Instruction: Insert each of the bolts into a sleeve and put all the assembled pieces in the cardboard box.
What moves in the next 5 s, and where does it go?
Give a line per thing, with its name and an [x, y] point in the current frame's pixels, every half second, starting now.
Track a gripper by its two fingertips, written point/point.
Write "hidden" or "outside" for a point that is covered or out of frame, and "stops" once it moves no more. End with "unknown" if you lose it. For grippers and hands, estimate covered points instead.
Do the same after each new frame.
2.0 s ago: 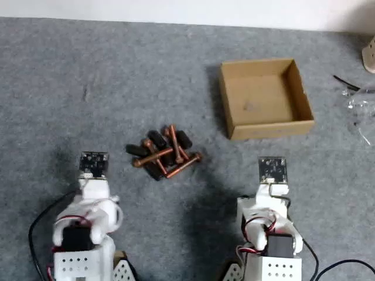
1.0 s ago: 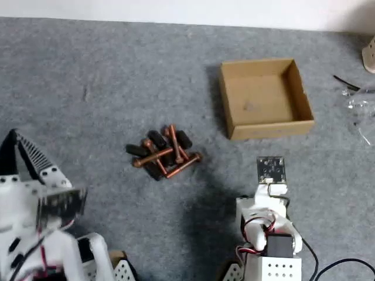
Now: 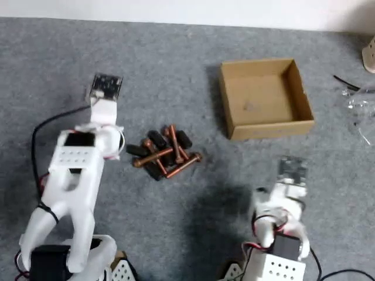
left gripper: [94, 146]/[104, 148] [96, 157]/[107, 158] [96, 156]/[107, 157] [94, 155]/[104, 155] stops
right gripper: [260, 188]/[266, 189] [266, 182]/[272, 183] [226, 164]/[236, 161] [166, 150]/[179, 140] [161, 152]/[175, 142] [160, 151]/[174, 140] [168, 145]/[183, 137] [177, 141]/[192, 134] [178, 142]/[192, 136] [179, 143]/[191, 137] [178, 141]/[188, 136]

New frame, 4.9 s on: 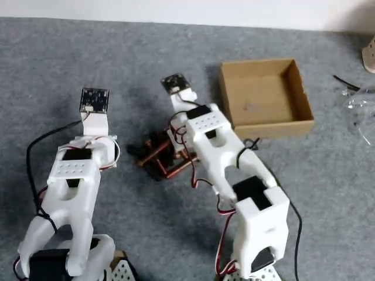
copper bolt: [153, 154] [153, 154] [153, 154] [154, 164] [155, 174] [156, 178] stops
black sleeve: hidden hidden hidden hidden [202, 146] [202, 146] [202, 146] [202, 145] [204, 145] [207, 143] [217, 141]
black sleeve: [154, 170] [154, 170] [154, 170] [152, 177] [151, 184] stops
copper bolt: [155, 156] [155, 156] [155, 156] [160, 159] [165, 163] stops
copper bolt: [184, 166] [184, 166] [184, 166] [186, 168] [188, 171] stops
left gripper: [91, 155]/[101, 155] [91, 155]/[101, 155] [91, 154]/[101, 154] [112, 157]/[122, 163] [132, 160]/[143, 172] [141, 162]/[151, 175] [141, 162]/[150, 175] [140, 164]/[145, 179] [140, 165]/[138, 183] [142, 162]/[139, 180] [142, 158]/[138, 176]
right gripper: [179, 142]/[189, 137] [178, 136]/[187, 131] [186, 145]/[196, 139] [191, 148]/[201, 142] [196, 150]/[206, 145] [198, 152]/[208, 146] [198, 152]/[208, 146] [199, 151]/[209, 146] [200, 150]/[210, 145] [203, 148]/[214, 144] [213, 144]/[224, 141]

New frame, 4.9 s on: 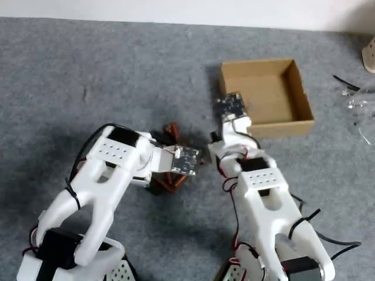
copper bolt: [156, 178] [156, 179] [154, 181] [154, 181] [153, 180] [136, 169] [110, 161] [104, 157] [104, 155] stops
black sleeve: [217, 142] [220, 136] [220, 134] [220, 134] [220, 134] [220, 129] stops
left gripper: [142, 157]/[138, 176] [142, 160]/[139, 178] [141, 165]/[137, 184] [142, 168]/[137, 180] [142, 168]/[137, 179] [126, 156]/[120, 165] [101, 149]/[95, 159] [90, 144]/[94, 155] [81, 142]/[94, 131] [84, 145]/[97, 131] [90, 149]/[102, 136]
right gripper: [212, 146]/[223, 142] [215, 139]/[226, 136] [215, 137]/[227, 135] [215, 137]/[227, 135] [215, 137]/[227, 134] [214, 130]/[227, 128] stops

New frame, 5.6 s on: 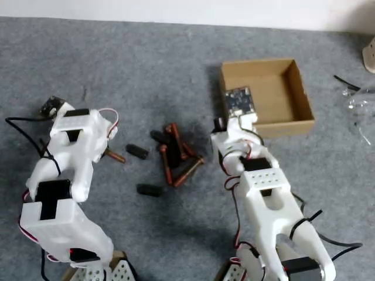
copper bolt: [107, 152] [108, 148] [111, 144] [108, 137] [135, 119] [154, 121] [172, 135] [163, 155] [154, 174] [146, 193] [146, 195]
black sleeve: [220, 129] [221, 134] [216, 135] [190, 147] [174, 146] [174, 146] [174, 144] [163, 160] [151, 175] [142, 192] [142, 193]
black sleeve: [149, 190] [149, 190] [149, 190] [149, 190] [149, 190] [149, 190] [149, 190] [148, 193] [147, 196] [143, 204] [142, 207]
left gripper: [98, 154]/[108, 143] [101, 147]/[107, 141] [104, 143]/[111, 137] [101, 135]/[109, 129] [127, 117]/[138, 112] [145, 119]/[158, 115] [161, 133]/[174, 130] [143, 129]/[159, 122] [126, 125]/[145, 114] [111, 123]/[130, 110] [90, 128]/[112, 115]
right gripper: [214, 130]/[227, 128] [215, 135]/[228, 133] [210, 138]/[222, 135] [185, 153]/[196, 144] [168, 149]/[180, 143] [168, 149]/[180, 143] [168, 149]/[180, 143] [168, 149]/[180, 145] [168, 149]/[180, 146] [169, 151]/[180, 148] [174, 161]/[181, 154]

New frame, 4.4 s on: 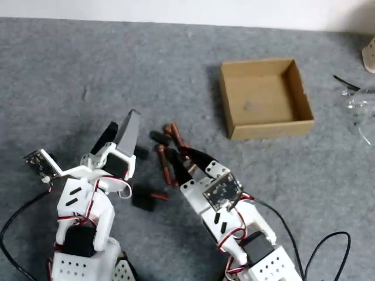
left gripper: [115, 122]/[134, 109] [94, 127]/[116, 114] [87, 131]/[110, 120] [77, 134]/[100, 121] [67, 136]/[90, 121] [63, 137]/[85, 122] [60, 138]/[82, 122] [58, 139]/[79, 123] [56, 139]/[77, 123] [56, 139]/[77, 123] [46, 143]/[67, 125]
right gripper: [168, 149]/[179, 147] [173, 159]/[181, 153] [168, 184]/[176, 171] [156, 201]/[166, 185] [149, 202]/[158, 187] [145, 201]/[153, 186] stops

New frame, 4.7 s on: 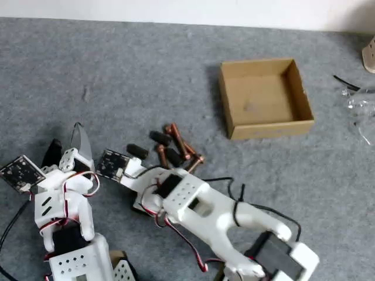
copper bolt: hidden hidden hidden hidden hidden hidden [157, 181] hidden [196, 150] [243, 110] [251, 88]
black sleeve: hidden hidden hidden hidden hidden hidden hidden hidden [192, 146] [241, 105] [249, 82]
left gripper: [56, 139]/[77, 123] [40, 145]/[60, 126] [23, 151]/[43, 130] [13, 155]/[32, 132] [13, 156]/[33, 133] [13, 156]/[33, 133] [32, 152]/[54, 132] [67, 142]/[95, 132] [76, 140]/[104, 132] stops
right gripper: [144, 199]/[153, 185] [143, 199]/[151, 186] [142, 200]/[149, 186] [141, 200]/[147, 187] [141, 199]/[146, 188] [141, 198]/[146, 187] [150, 187]/[156, 178] [159, 177]/[167, 167] [189, 152]/[199, 145] [235, 108]/[248, 104] [244, 85]/[255, 81]

